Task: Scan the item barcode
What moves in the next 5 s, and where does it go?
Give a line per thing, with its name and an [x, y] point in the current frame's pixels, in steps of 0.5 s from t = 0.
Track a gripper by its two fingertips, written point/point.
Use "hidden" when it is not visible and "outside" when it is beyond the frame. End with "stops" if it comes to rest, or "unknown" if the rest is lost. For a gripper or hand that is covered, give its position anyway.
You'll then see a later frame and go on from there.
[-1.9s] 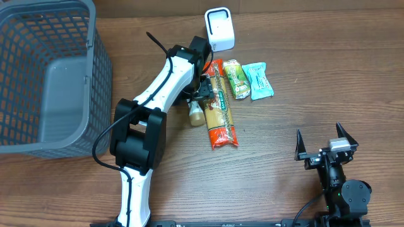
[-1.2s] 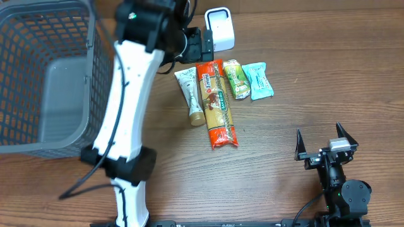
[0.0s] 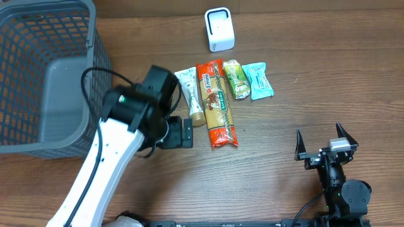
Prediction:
robot's left gripper: [154, 143]/[189, 140] [158, 151]/[193, 154] [152, 156]/[186, 153] [155, 157]/[188, 154] [152, 150]/[186, 147] [131, 170]/[164, 171] [141, 169]/[172, 169] [142, 167]/[173, 166] [141, 169]/[172, 168] stops
robot's right gripper: [296, 130]/[334, 124] [296, 130]/[334, 124] [296, 130]/[334, 124] [296, 130]/[334, 124] [296, 130]/[334, 124] [296, 130]/[334, 124] [296, 130]/[334, 124] [296, 130]/[334, 124] [294, 130]/[331, 122] [258, 168]/[280, 136] [270, 168]/[302, 134]

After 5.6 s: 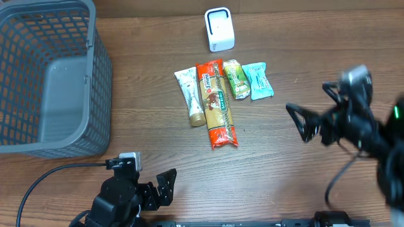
light blue wipes packet: [258, 81] [258, 81] [258, 81] [258, 81] [258, 81] [258, 81] [264, 82] [266, 81] [243, 39] [226, 17] [226, 10]
robot's right gripper: [283, 101]/[316, 82] [267, 70]/[291, 66] [263, 64]/[285, 68] [253, 72]/[272, 74] [248, 77]/[271, 78] [250, 80]/[271, 81] [258, 83]/[269, 84] [261, 80]/[267, 81] [240, 37]/[245, 37] [223, 19]/[228, 19] [223, 14]/[228, 13]

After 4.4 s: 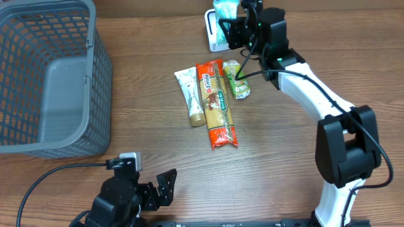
light blue wipes packet: [225, 20] [227, 9] [224, 14] [287, 16] [355, 40] [402, 86] [403, 105] stops
robot's right gripper: [223, 21]/[228, 20] [225, 9]/[230, 8] [222, 17]/[227, 17] [248, 10]/[253, 11] [375, 40]/[379, 44] outside outside [313, 43]/[331, 55] [235, 71]/[257, 64] [230, 83]/[249, 78] [236, 83]/[251, 80]

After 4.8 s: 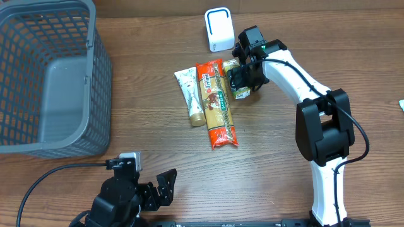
green snack packet: [237, 79] [247, 76] [255, 74] [261, 73] [267, 73] [270, 72] [270, 73] [269, 74] [269, 74] [269, 73] [252, 50]
robot's right gripper: [232, 86]/[251, 81] [244, 79]/[253, 79] [263, 80]/[270, 82] [284, 71]/[299, 77] [269, 66]/[287, 70] [262, 79]/[279, 80] [267, 80]/[275, 81] [264, 71]/[279, 71] [279, 69]/[294, 73] [273, 79]/[274, 79] [263, 65]/[263, 65]

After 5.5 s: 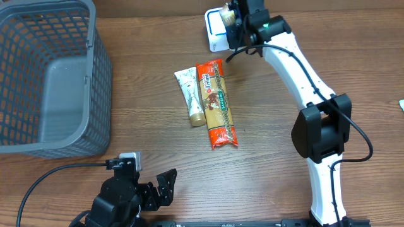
green snack packet: [229, 16] [226, 5] [229, 5] [346, 30] [370, 58] [394, 86] [399, 92] stops
robot's right gripper: [237, 32]/[237, 32] [227, 11]/[227, 11] [237, 20]/[237, 20] [357, 32]/[357, 32] outside outside [336, 35]/[347, 54] [229, 86]/[254, 85] [204, 108]/[231, 105] [206, 111]/[230, 111] [213, 113]/[227, 113]

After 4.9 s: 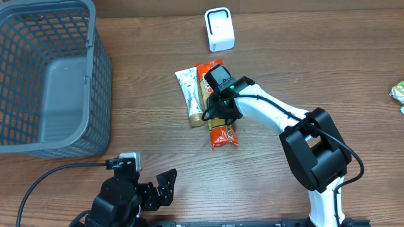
orange spaghetti pack: [217, 103] [220, 102] [234, 92] [231, 73] [231, 73] [232, 75] [234, 87] [234, 85] [233, 78] [234, 67] [248, 39]
robot's right gripper: [211, 112]/[227, 112] [221, 111]/[222, 111] [234, 98]/[235, 99] [233, 80]/[233, 81] [233, 79]/[233, 80] [233, 80]/[233, 82] [235, 89]/[235, 91] [235, 90]/[235, 92] [235, 90]/[236, 93] [234, 73]/[235, 73] [246, 39]/[247, 41]

